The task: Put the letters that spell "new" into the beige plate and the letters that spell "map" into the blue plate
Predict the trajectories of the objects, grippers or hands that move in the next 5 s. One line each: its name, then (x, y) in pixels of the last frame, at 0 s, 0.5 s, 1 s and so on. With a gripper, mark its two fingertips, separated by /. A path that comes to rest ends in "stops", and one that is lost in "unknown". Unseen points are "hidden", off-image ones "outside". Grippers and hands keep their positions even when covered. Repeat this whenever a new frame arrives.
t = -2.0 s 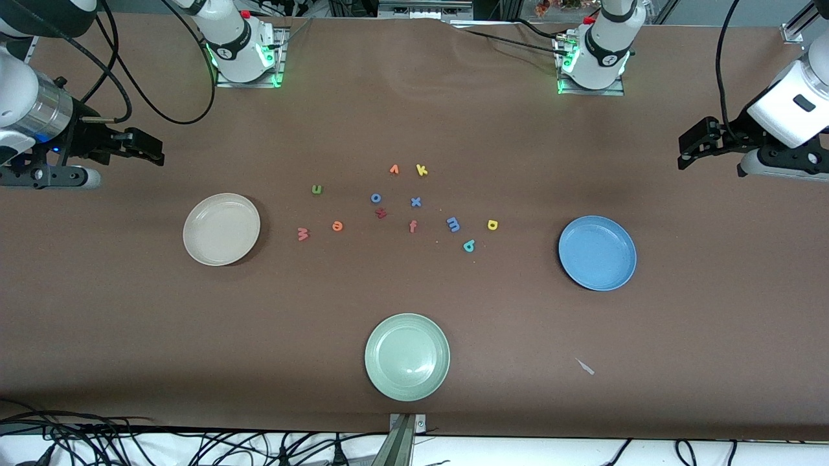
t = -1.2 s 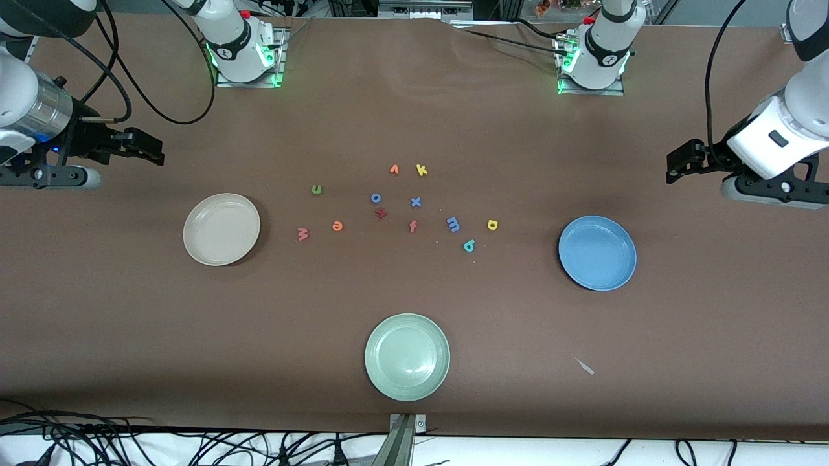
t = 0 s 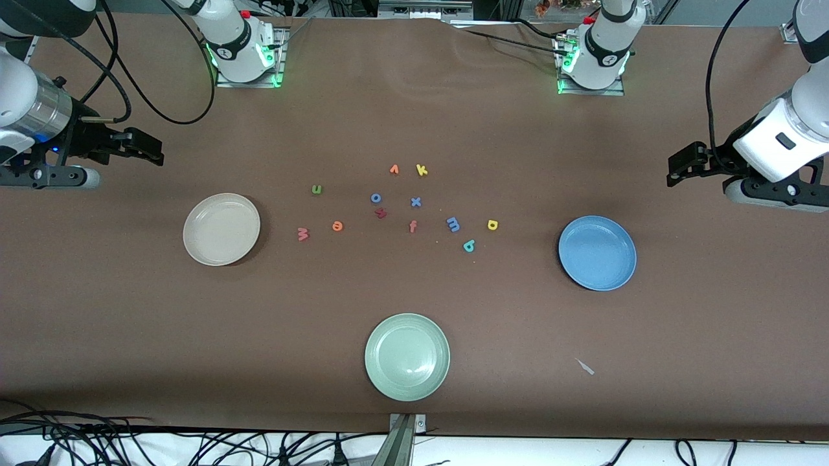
robot's left gripper: (670, 181)/(721, 188) (670, 181)/(721, 188) (671, 182)/(722, 188) (671, 182)/(722, 188) (671, 182)/(722, 188) (671, 182)/(722, 188) (671, 182)/(722, 188) (671, 182)/(722, 188) (672, 182)/(723, 188) (673, 179)/(724, 184) (649, 178)/(698, 186)
robot's right gripper: (111, 160)/(161, 161) (111, 160)/(161, 161) (111, 160)/(161, 161) (111, 160)/(161, 161) (111, 160)/(161, 161) (111, 160)/(161, 161) (110, 158)/(160, 159) (113, 158)/(162, 159) (114, 159)/(163, 159) (134, 167)/(180, 166) (199, 201)/(242, 199)

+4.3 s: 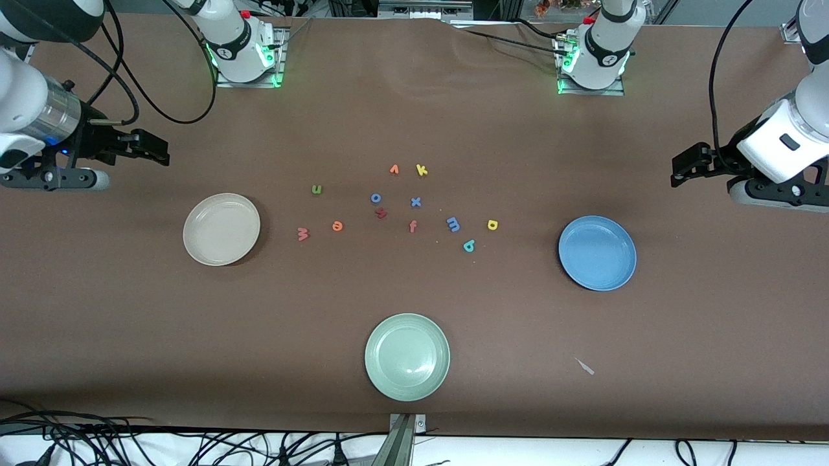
pink letter w: (303, 234) (303, 234) (303, 234) (303, 234) (303, 234) (303, 234) (303, 234) (303, 234) (278, 240) hidden (247, 230)
blue letter m: (453, 224) (453, 224) (453, 224) (453, 224) (453, 224) hidden hidden hidden hidden hidden (587, 251)
robot's left gripper: (674, 181)/(725, 187) (670, 177)/(721, 183) (587, 192)/(632, 205) (501, 231)/(540, 230) (460, 235)/(490, 221) (445, 229)/(472, 213) (445, 226)/(464, 215) (452, 223)/(459, 219) (496, 229)/(504, 225) (583, 245)/(593, 244) (588, 246)/(599, 245)
robot's right gripper: (118, 161)/(167, 161) (167, 188)/(211, 186) (235, 210)/(275, 207) (266, 227)/(302, 224) (284, 235)/(316, 231) (290, 235)/(315, 232) (293, 236)/(309, 235) (298, 236)/(307, 235) (285, 240)/(295, 239) (235, 236)/(245, 235) (226, 231)/(253, 229)

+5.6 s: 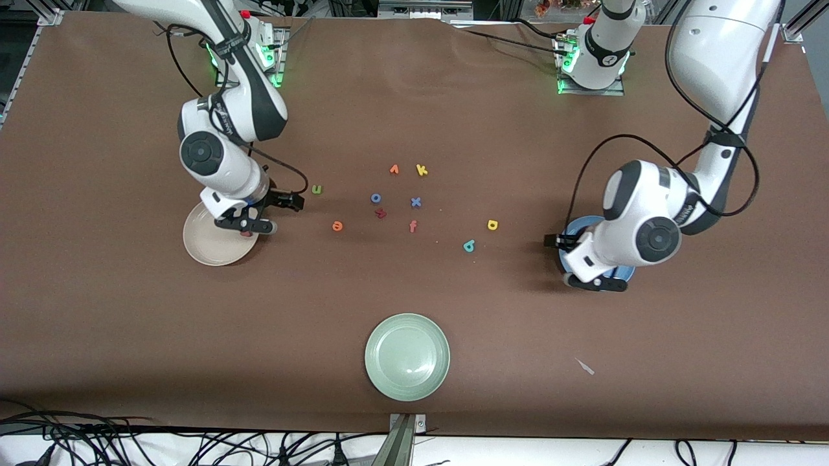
teal letter p: (469, 246) (469, 246) hidden hidden hidden hidden hidden hidden hidden hidden (619, 256)
robot's left gripper: (549, 242)/(584, 246) (485, 233)/(519, 245) (456, 233)/(486, 246) (459, 238)/(483, 250) (466, 244)/(480, 252) (477, 253)/(487, 258) (533, 263)/(543, 268) (604, 263)/(613, 269) (615, 255)/(630, 264) (570, 241)/(604, 253) (515, 227)/(550, 232)
robot's right gripper: (262, 204)/(296, 208) (284, 189)/(316, 195) (292, 187)/(323, 193) (304, 187)/(332, 191) (307, 188)/(331, 190) (309, 189)/(328, 189) (311, 190)/(326, 189) (312, 190)/(324, 189) (314, 190)/(323, 190) (302, 196)/(311, 195) (242, 215)/(252, 214)

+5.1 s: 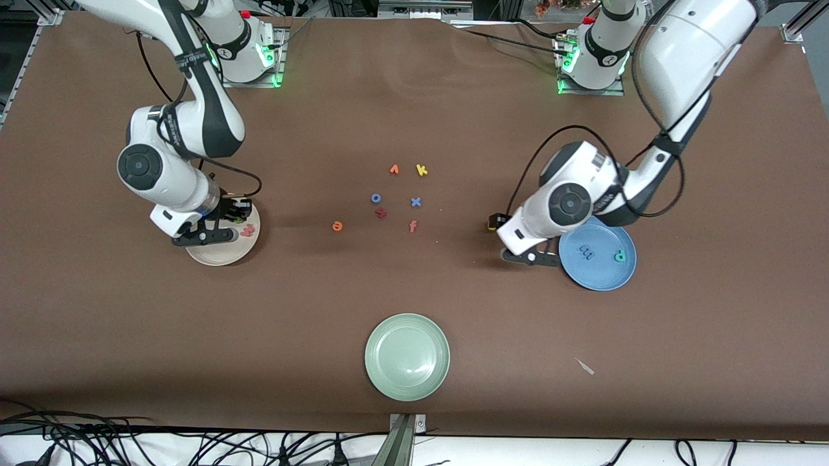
yellow letter a: (492, 224) hidden hidden hidden hidden hidden hidden hidden hidden hidden (591, 234)
robot's left gripper: (499, 225)/(533, 230) (480, 220)/(511, 227) (480, 218)/(507, 226) (490, 222)/(501, 225) (510, 232)/(520, 234) (573, 243)/(583, 247) (604, 233)/(614, 237) (584, 225)/(602, 232) (573, 221)/(609, 233) (602, 195)/(648, 208) (635, 191)/(685, 198)
robot's right gripper: (234, 219)/(244, 218) (224, 232)/(244, 230) (237, 229)/(272, 231) (287, 214)/(321, 222) (313, 211)/(344, 222) (325, 214)/(353, 225) (325, 217)/(350, 227) (327, 221)/(346, 228) (328, 223)/(344, 228) stops

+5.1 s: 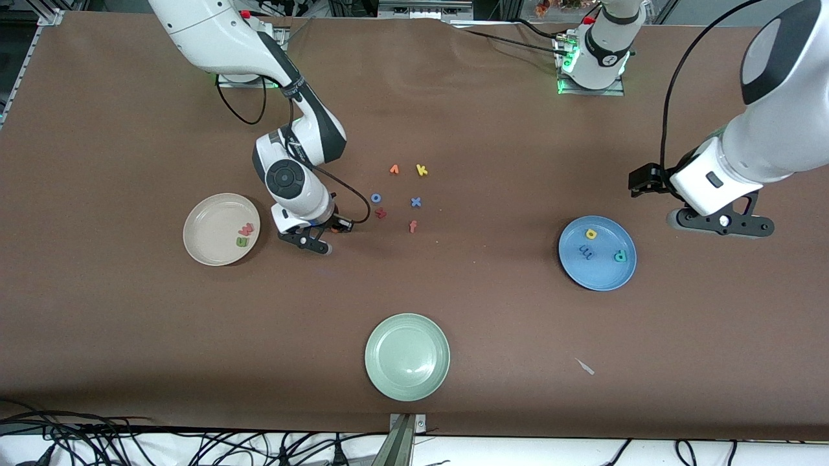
orange letter e: (337, 225) (294, 233) (251, 240) (234, 249) stops
robot's left gripper: (634, 191)/(684, 197) (657, 194)/(706, 194) (652, 162)/(702, 161) stops
robot's right gripper: (331, 226)/(341, 229) (283, 234)/(294, 236) (233, 237)/(244, 238) (217, 231)/(247, 234) (199, 215)/(241, 218) (165, 198)/(211, 197) (110, 160)/(159, 159) (92, 163)/(142, 162) (92, 172)/(142, 171) (96, 173)/(146, 171) (82, 173)/(132, 173)

